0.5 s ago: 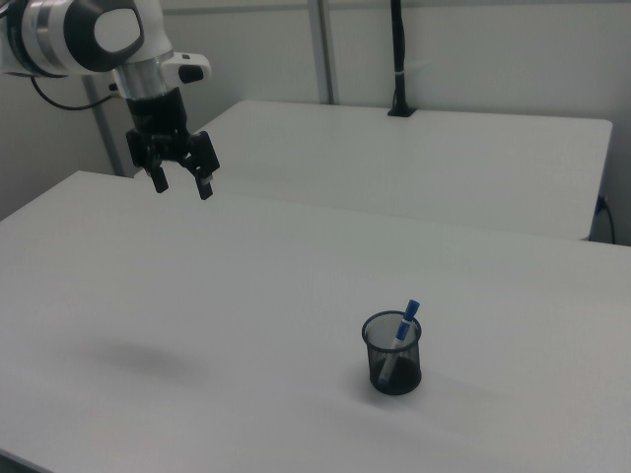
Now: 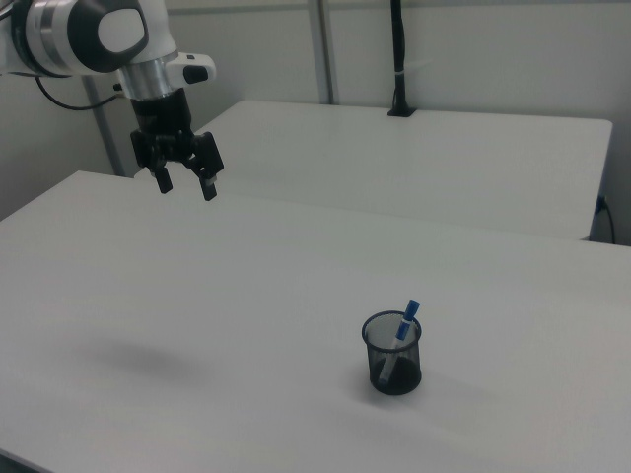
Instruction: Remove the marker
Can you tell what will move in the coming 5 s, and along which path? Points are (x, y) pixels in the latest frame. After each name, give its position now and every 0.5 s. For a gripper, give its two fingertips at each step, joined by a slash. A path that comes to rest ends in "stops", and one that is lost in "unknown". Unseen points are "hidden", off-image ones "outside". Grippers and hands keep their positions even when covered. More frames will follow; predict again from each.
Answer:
blue and white marker: (398, 343) (398, 343) (398, 343) (401, 344) (405, 346) (401, 336) (386, 305) (358, 283) (287, 292) (268, 308) (266, 326)
gripper: (210, 197)/(169, 190) (273, 220)/(228, 213) (378, 272)/(334, 263) (424, 310)/(388, 302) (420, 312)/(404, 309) (417, 312)/(408, 310) (415, 288)/(406, 286) (374, 233)/(365, 231) (295, 251)/(286, 250) (269, 290)/(261, 289) (279, 295)/(253, 290)

